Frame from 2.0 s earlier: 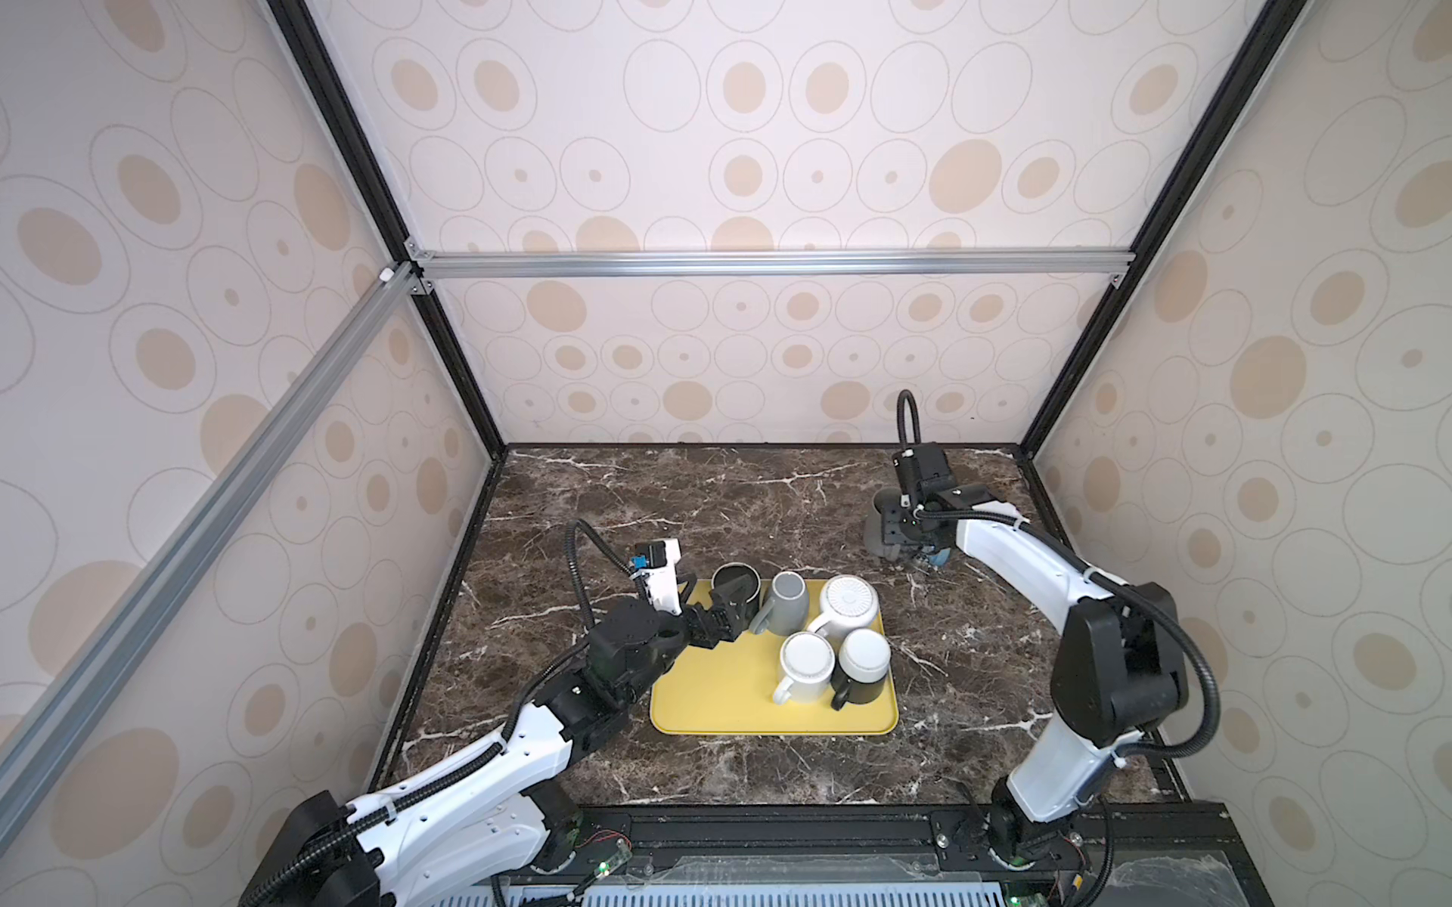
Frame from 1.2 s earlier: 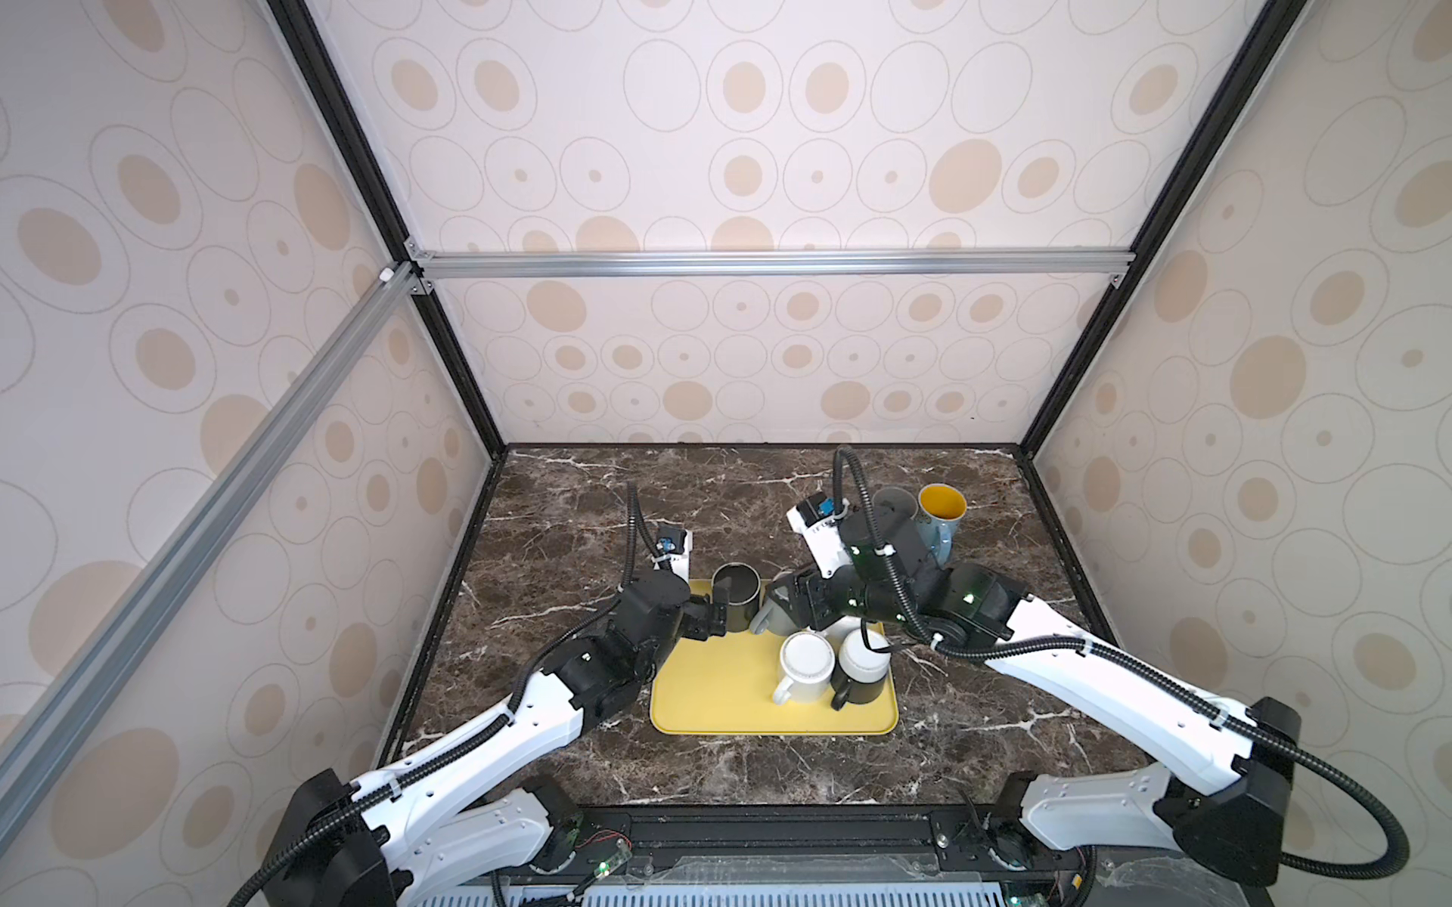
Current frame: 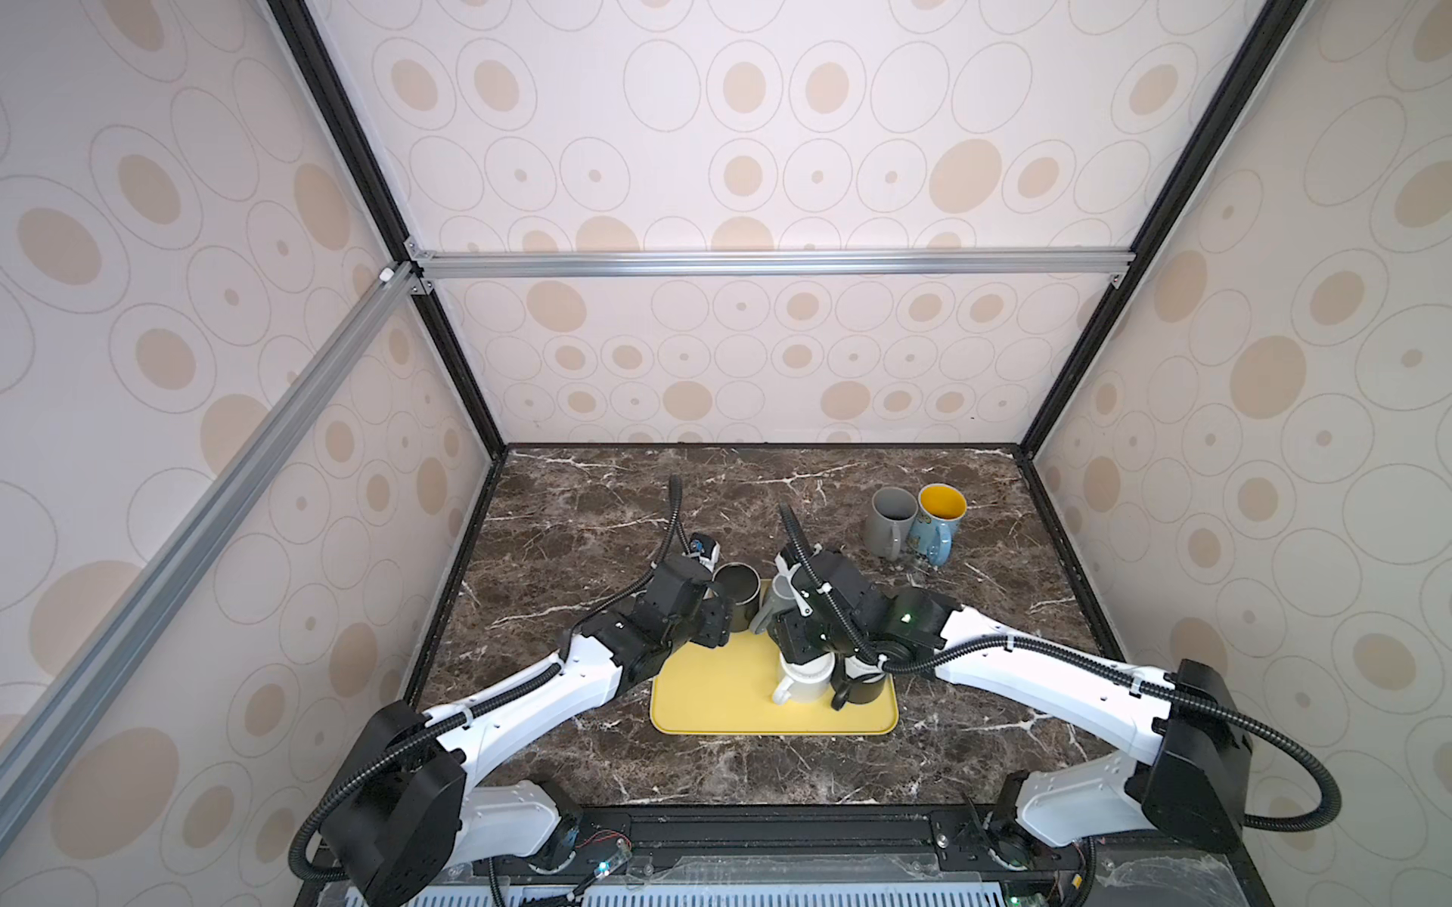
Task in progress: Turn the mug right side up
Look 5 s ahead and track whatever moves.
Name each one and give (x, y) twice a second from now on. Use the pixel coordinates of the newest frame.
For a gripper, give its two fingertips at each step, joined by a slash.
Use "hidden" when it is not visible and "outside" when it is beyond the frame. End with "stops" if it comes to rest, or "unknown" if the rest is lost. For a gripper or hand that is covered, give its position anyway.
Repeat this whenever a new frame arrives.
black mug: (735, 596) (735, 596) (735, 596) (735, 596) (735, 596) (735, 596) (730, 590) (721, 579) (714, 557) (720, 538) (740, 532)
robot's left gripper: (693, 595)/(733, 605) (706, 606)/(740, 616) (708, 610)/(739, 619) (708, 610)/(734, 618) (711, 612)/(730, 618) (713, 611)/(728, 615) (713, 613)/(721, 616) (703, 607)/(710, 610) (696, 590)/(703, 592) (704, 557)/(712, 559) (735, 571)/(740, 572)
robot's right gripper: (771, 630)/(800, 618) (772, 630)/(801, 618) (776, 632)/(805, 619) (778, 634)/(807, 622) (780, 636)/(809, 624) (781, 636)/(810, 624) (781, 639)/(809, 626) (781, 640)/(809, 628) (786, 634)/(815, 623) (785, 621)/(813, 609) (811, 593)/(832, 585)

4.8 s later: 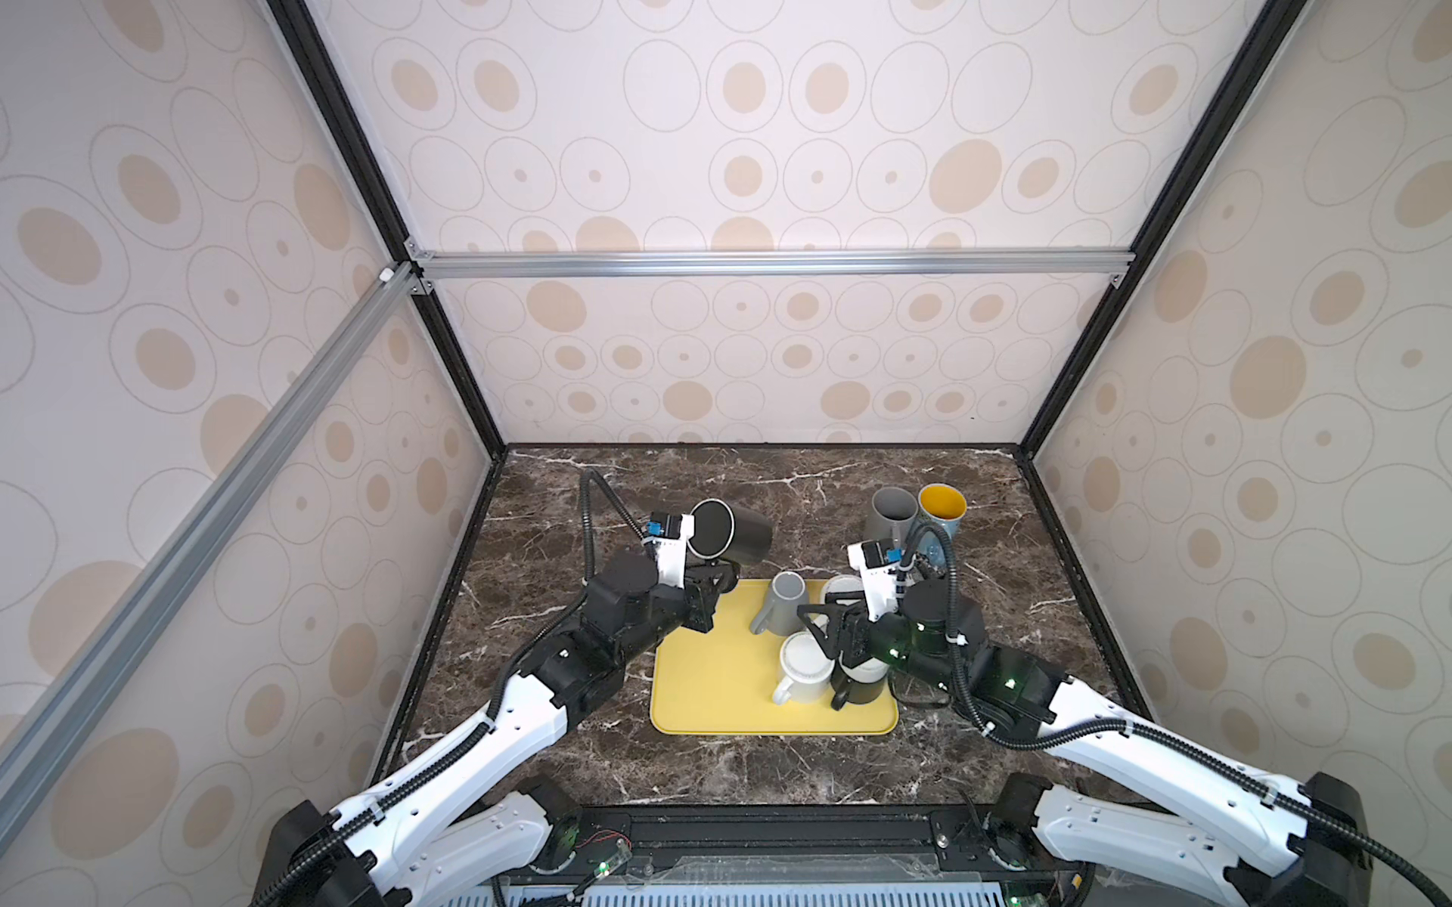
black mug: (731, 535) (753, 528) (757, 519) (763, 517) (773, 517) stops
robot's left gripper: (721, 567)/(727, 568) (747, 566)/(751, 566) (756, 559)/(758, 559) (761, 556)/(761, 557) (773, 557)/(774, 558) (780, 558)/(780, 558) (786, 555)/(786, 556) (789, 556)/(789, 556) (790, 555)/(790, 555) (781, 554)/(792, 558) (730, 551)/(764, 550)
robot's right gripper: (801, 608)/(826, 598) (822, 581)/(837, 576) (813, 568)/(819, 566) (804, 560)/(808, 559) (800, 555)/(801, 554) stops

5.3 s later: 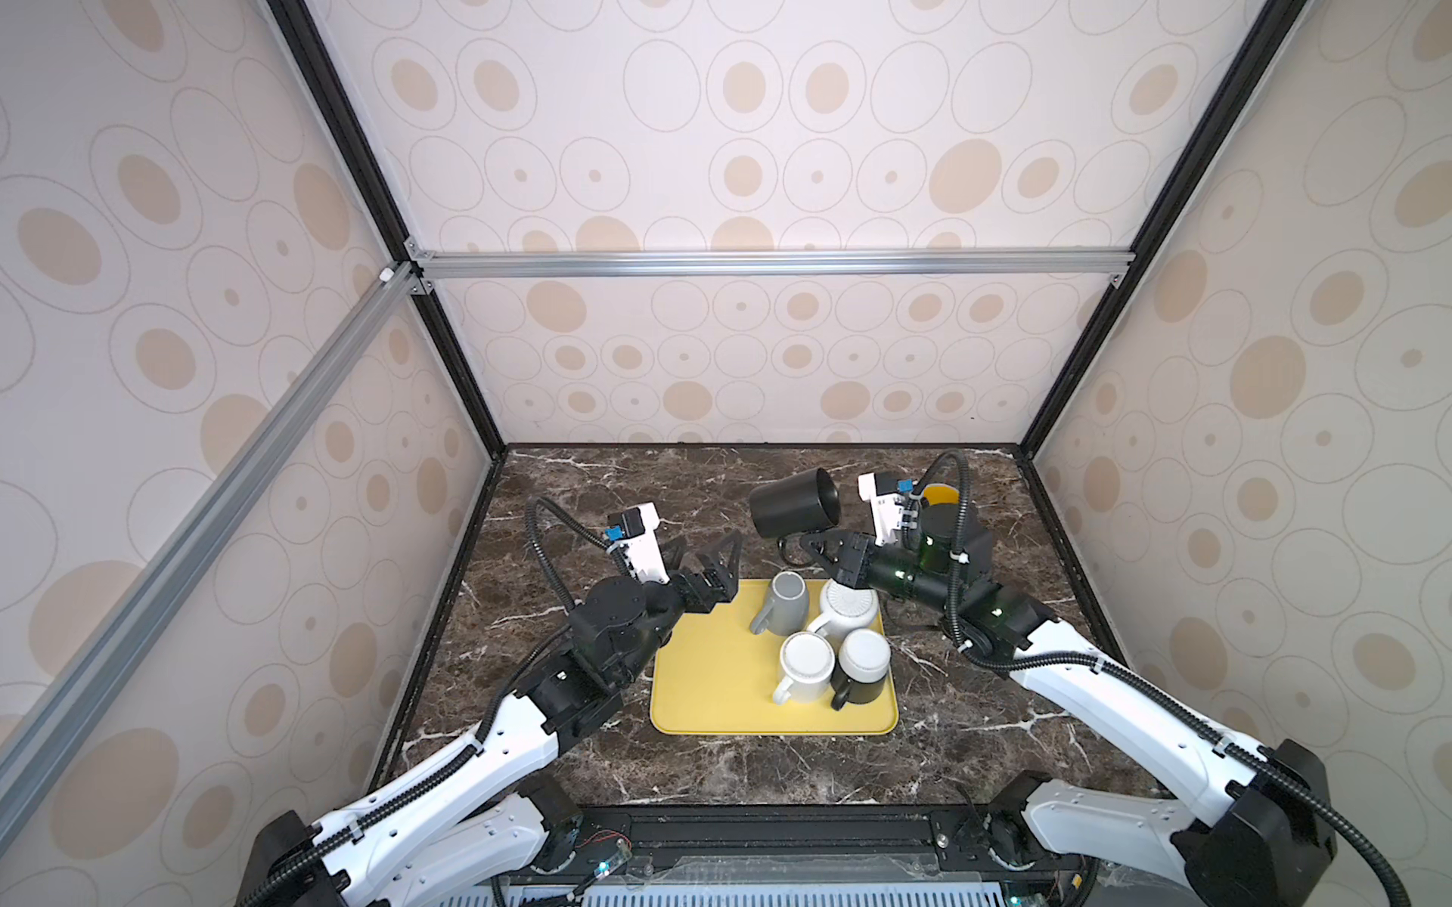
black mug: (794, 508) (809, 494) (824, 487) (836, 501) (842, 512) stops
robot's left gripper: (690, 541)/(738, 535) (663, 556)/(717, 551) (670, 562)/(725, 559) (677, 564)/(732, 563) (677, 564)/(732, 563) (680, 564)/(734, 563) (680, 564)/(735, 563) (681, 565)/(735, 564) (681, 567)/(735, 566) (687, 571)/(741, 573) (689, 584)/(743, 586)
robot's right gripper: (803, 541)/(808, 541) (819, 522)/(826, 522) (827, 511)/(835, 510) (843, 528)/(851, 527) (843, 536)/(850, 536) (844, 544)/(851, 543) (844, 543)/(851, 543) (840, 542)/(854, 541) (841, 528)/(865, 528) (841, 535)/(864, 534) (815, 590)/(837, 581)

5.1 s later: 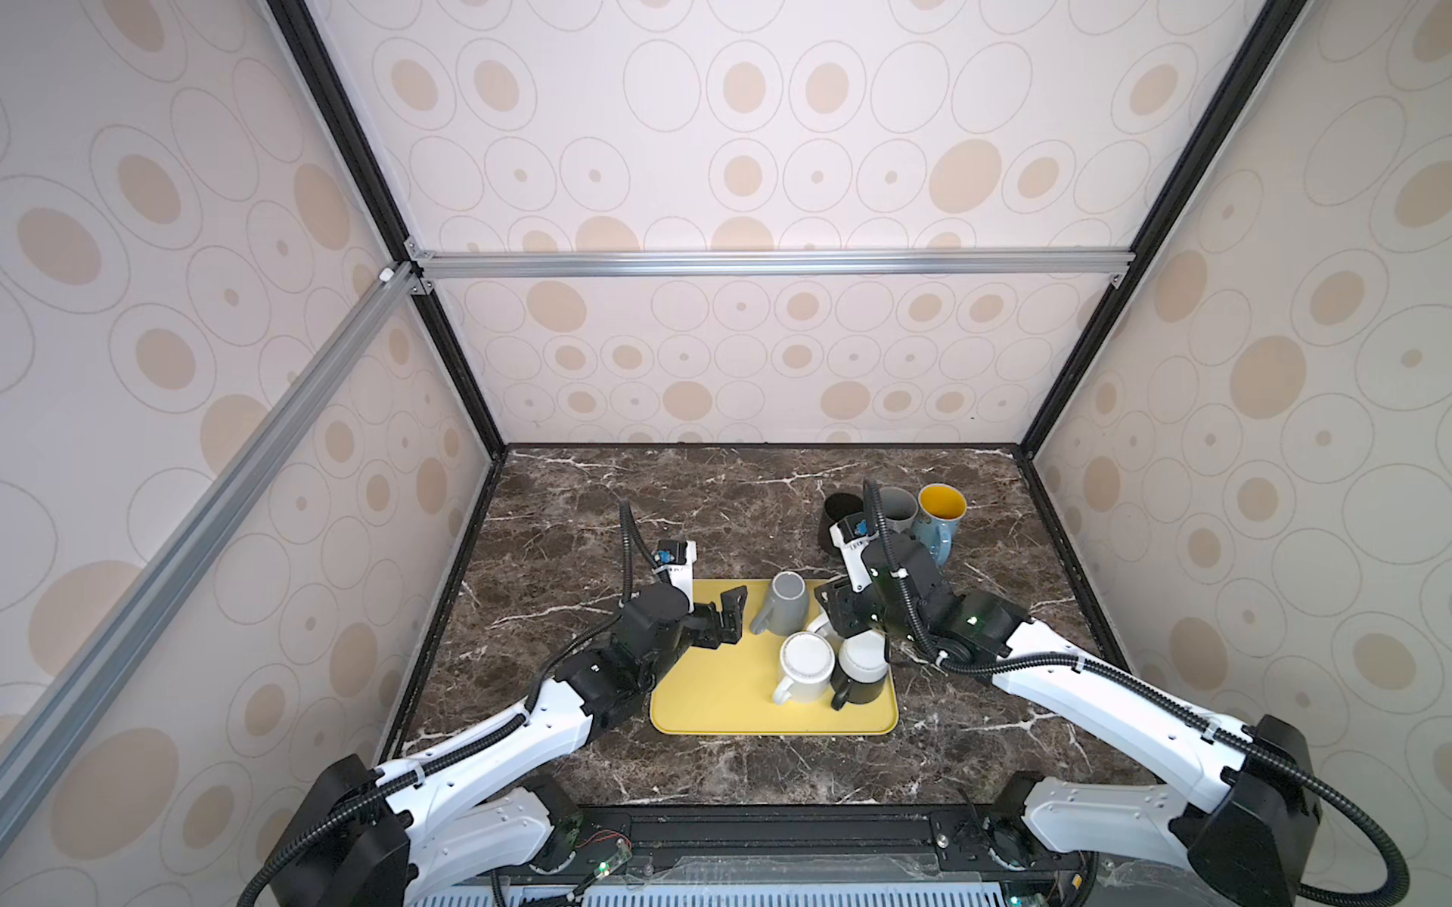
light gray tapered mug: (785, 603) (785, 603) (785, 603) (785, 603) (785, 603) (785, 603) (785, 603) (785, 602) (780, 595) (768, 574) (756, 553)
robot's left gripper: (690, 586)/(743, 590) (690, 595)/(742, 605) (731, 580)/(765, 595) (742, 604)/(769, 619) (749, 606)/(773, 621) (754, 607)/(775, 620) (757, 609)/(773, 619) (759, 610)/(771, 619) (762, 613)/(767, 617) (757, 610)/(762, 614) (738, 578)/(744, 581)

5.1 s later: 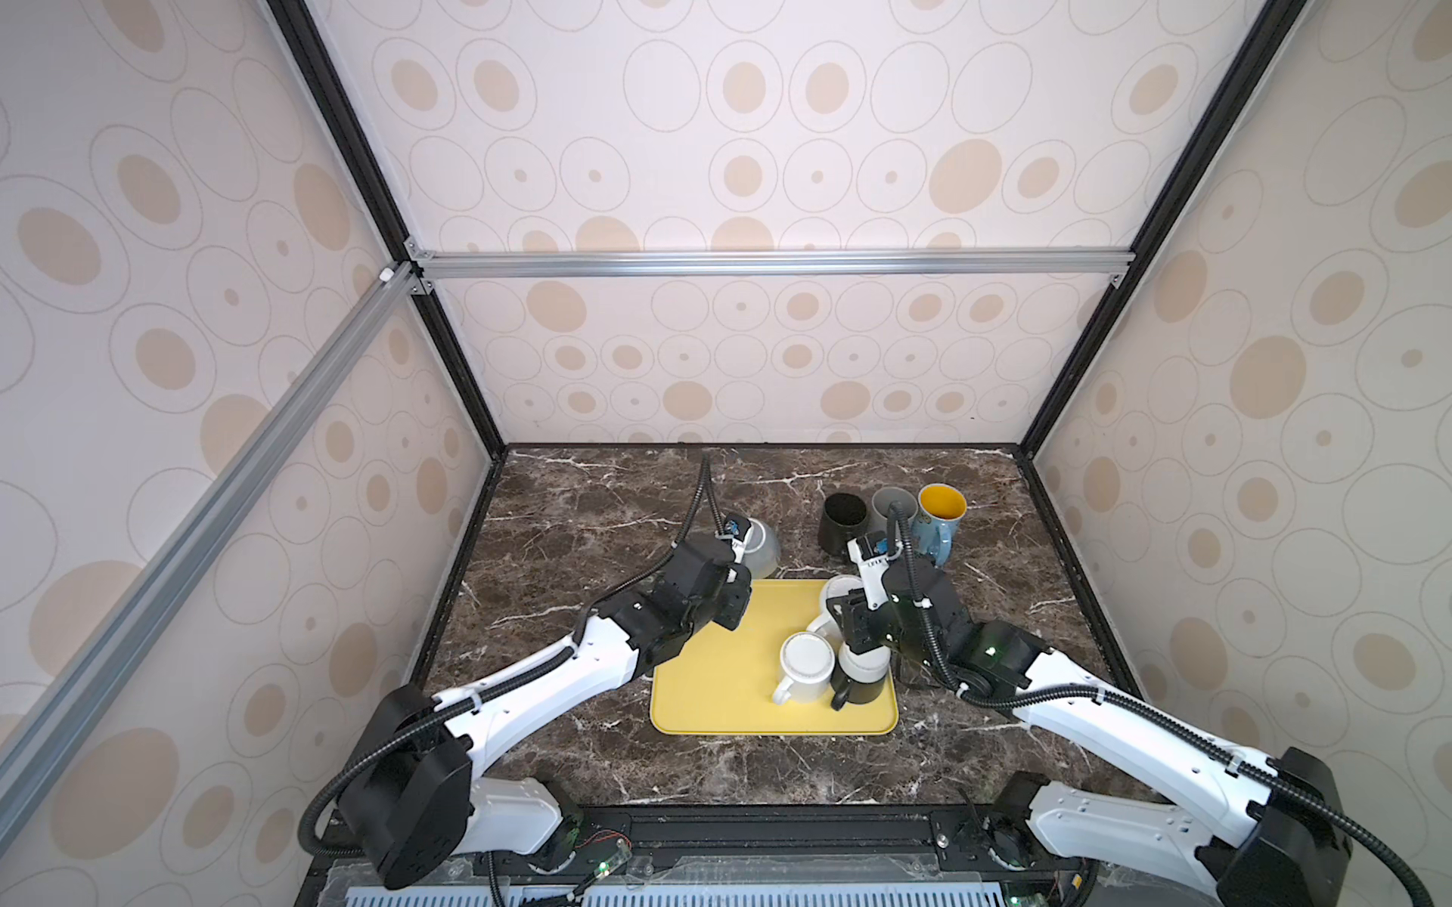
light gray tapered mug: (753, 549) (758, 536) (764, 523) (762, 512) (765, 512) (760, 509) stops
robot's left gripper: (735, 573)/(741, 576) (746, 546)/(753, 549) (767, 557)/(771, 560) (766, 551)/(768, 553) stops
robot's right gripper: (829, 602)/(849, 595) (830, 595)/(849, 589) (829, 595)/(848, 587) (831, 565)/(836, 559) (838, 557)/(840, 548) (819, 554)/(822, 550) (803, 553)/(803, 548) (790, 549)/(788, 545) (781, 552)/(779, 548) (776, 546)/(775, 545) (772, 542)/(772, 541)

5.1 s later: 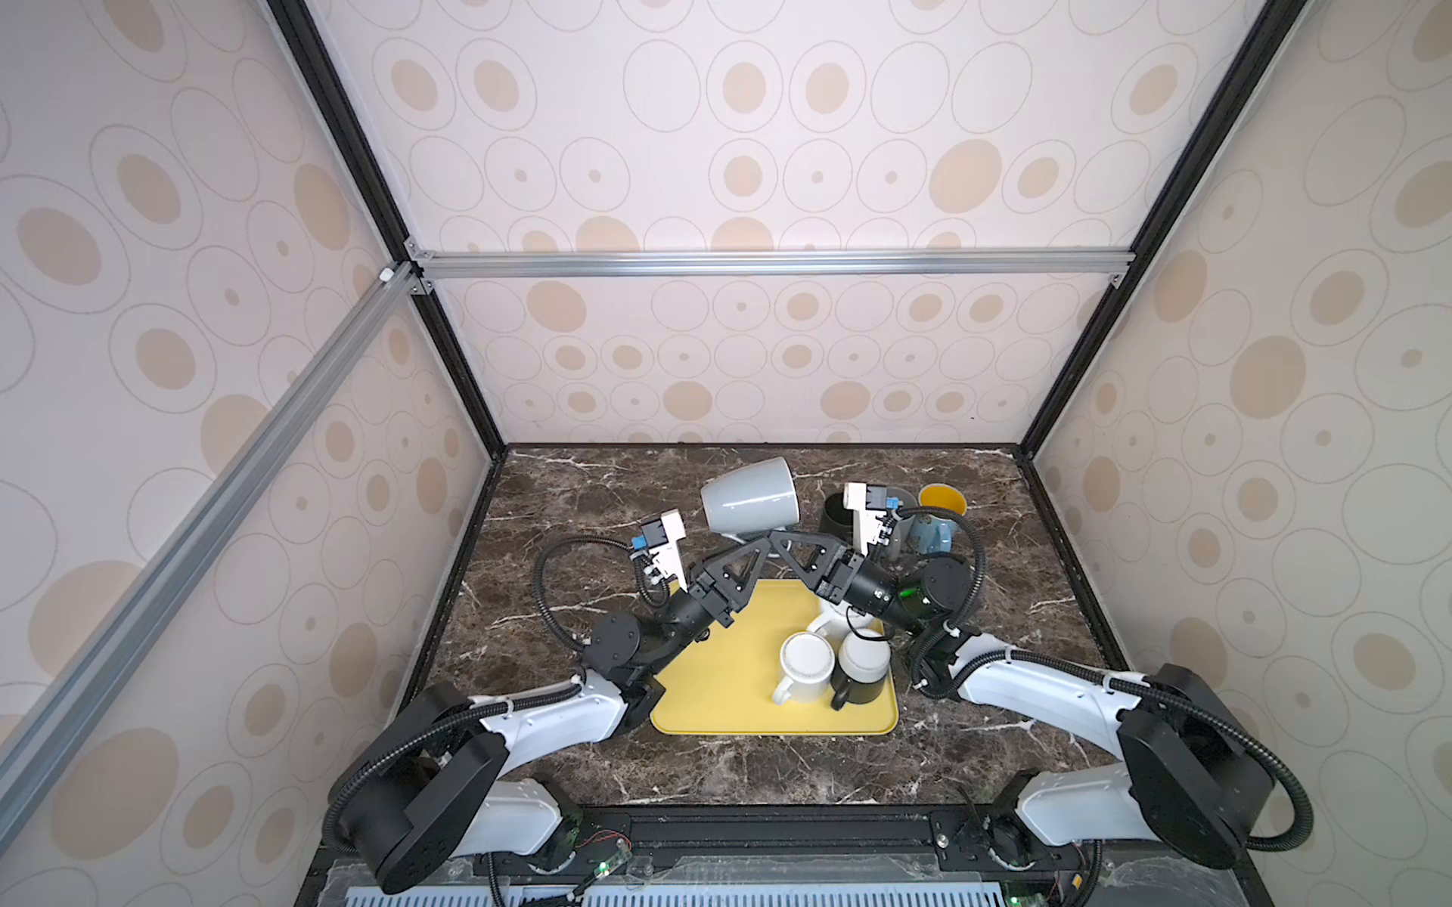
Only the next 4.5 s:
light gray tapered mug: (751, 501) (743, 514) (758, 506) (783, 495) (793, 501) (793, 507) (795, 516) stops
robot's left gripper: (768, 544)/(770, 547) (753, 545)/(776, 555) (716, 545)/(761, 552) (703, 559)/(754, 568) (700, 560)/(751, 568) stops
robot's right gripper: (771, 540)/(770, 539) (764, 548)/(764, 547) (775, 537)/(778, 537) (796, 514)/(801, 514) (797, 524)/(803, 524) (794, 530)/(800, 529) (798, 536)/(804, 536) stops

